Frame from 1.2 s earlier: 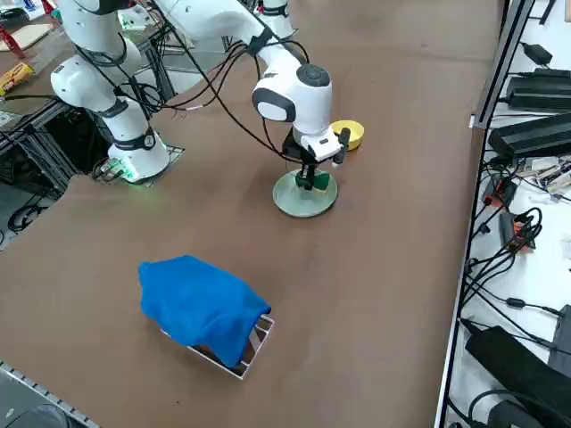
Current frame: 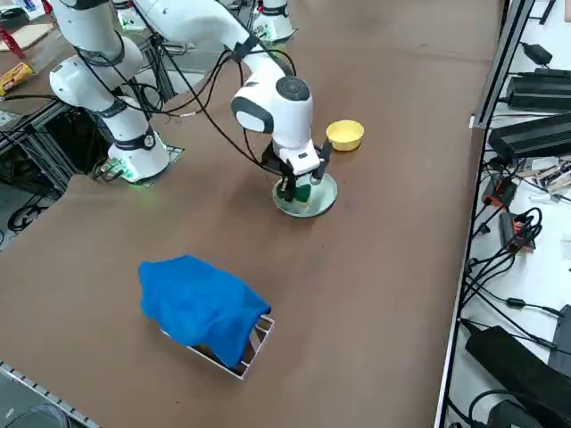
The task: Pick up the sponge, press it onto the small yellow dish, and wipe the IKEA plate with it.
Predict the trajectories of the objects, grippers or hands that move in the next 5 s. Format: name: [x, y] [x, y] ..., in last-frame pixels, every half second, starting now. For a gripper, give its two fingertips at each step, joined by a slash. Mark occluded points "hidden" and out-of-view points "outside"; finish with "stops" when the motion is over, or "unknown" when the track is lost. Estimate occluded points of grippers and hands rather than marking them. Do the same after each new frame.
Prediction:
green and yellow sponge: [294, 194] [298, 196] [303, 196] [307, 191] [306, 175] [303, 155] [303, 135] [303, 114] [298, 119] [292, 124] [290, 128]
gripper: [289, 199]/[291, 195] [290, 202]/[292, 198] [298, 203]/[300, 199] [304, 196]/[305, 192] [303, 189]/[304, 185] [298, 156]/[299, 152] [303, 123]/[305, 120] [299, 118]/[302, 115] [294, 122]/[297, 119] [288, 128]/[290, 125] [284, 132]/[287, 128]

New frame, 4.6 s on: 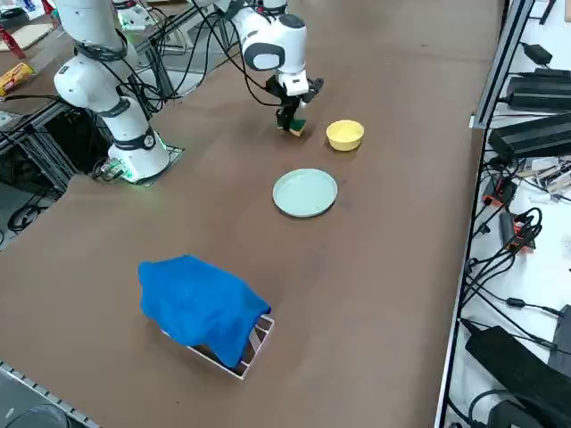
gripper: [287, 129]/[289, 126] [283, 133]/[287, 127] [286, 133]/[298, 118] [304, 105]/[318, 90] [318, 83]/[335, 67] [319, 84]/[338, 66] [301, 92]/[327, 73] [288, 69]/[315, 51] [275, 72]/[300, 54] [260, 66]/[286, 48] [261, 67]/[286, 48]

